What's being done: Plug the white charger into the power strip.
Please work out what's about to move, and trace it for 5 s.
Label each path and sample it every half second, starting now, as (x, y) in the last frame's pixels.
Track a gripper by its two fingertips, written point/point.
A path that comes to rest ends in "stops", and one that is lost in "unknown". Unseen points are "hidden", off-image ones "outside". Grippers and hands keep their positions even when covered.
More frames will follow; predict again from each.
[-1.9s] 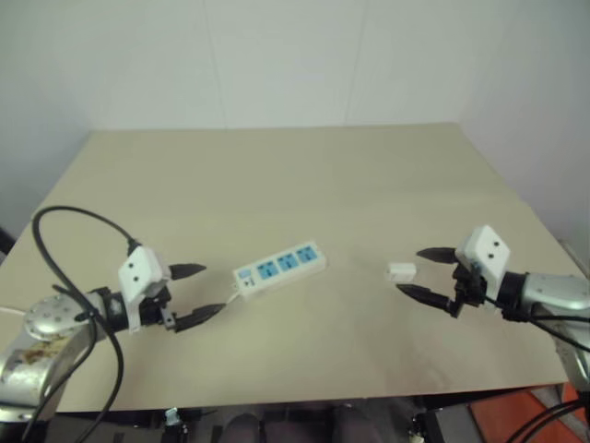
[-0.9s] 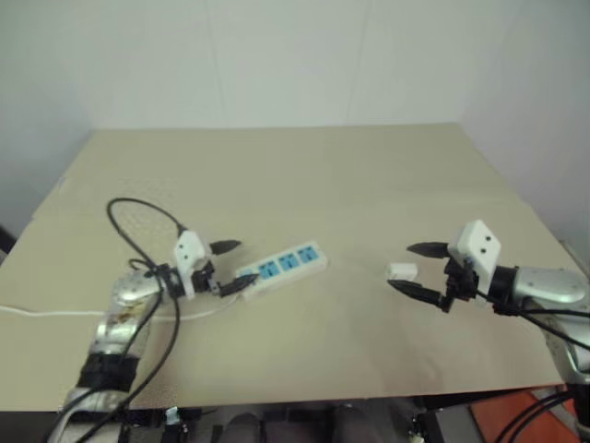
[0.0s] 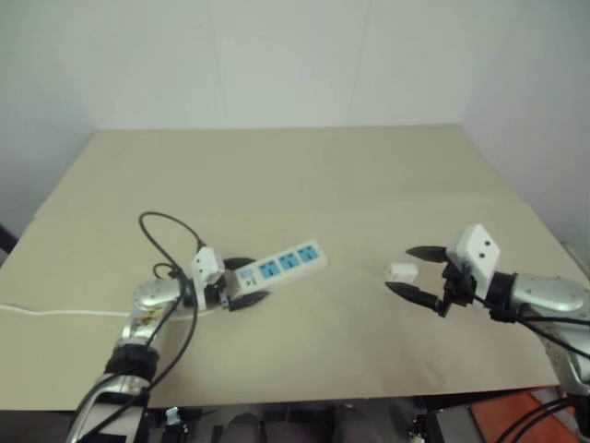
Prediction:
white power strip with blue sockets: (281, 269) (292, 277) (300, 298) (304, 310) (306, 313) (306, 317) stops
white charger: (401, 272) (407, 274) (405, 274) (403, 273) (403, 273) (400, 274) (357, 248) (310, 260) (283, 283) (281, 288) (280, 294)
left gripper: (256, 260)/(269, 293) (262, 270)/(276, 300) (267, 285)/(278, 320) (271, 294)/(279, 331) (273, 297)/(280, 334) (273, 299)/(279, 338) stops
right gripper: (405, 251)/(384, 283) (403, 246)/(383, 279) (401, 238)/(387, 274) (398, 243)/(392, 279) (394, 256)/(395, 287) (388, 262)/(390, 284) (347, 237)/(345, 253) (301, 249)/(296, 263) (275, 272)/(269, 286) (273, 278)/(267, 292) (272, 284)/(267, 299)

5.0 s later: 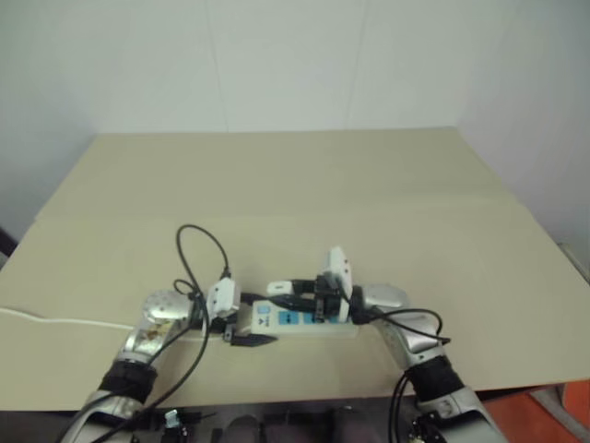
white charger: (280, 294) (285, 298) (288, 302) (289, 305) (285, 306) (279, 307) (279, 308) (285, 309) stops
left gripper: (273, 301)/(278, 339) (276, 302)/(281, 340) (275, 305)/(281, 342) (274, 307)/(279, 344) (269, 307)/(275, 344) (264, 308)/(270, 345) (264, 309)/(270, 346) (261, 305)/(264, 345) (234, 286)/(235, 330) (213, 279)/(214, 324) (216, 282)/(217, 328)
right gripper: (272, 284)/(267, 299) (277, 288)/(273, 304) (280, 292)/(276, 308) (281, 295)/(277, 312) (277, 295)/(272, 313) (272, 296)/(267, 314) (273, 292)/(271, 325) (304, 288)/(301, 325) (371, 273)/(366, 309) (409, 266)/(404, 303) (409, 268)/(404, 307)

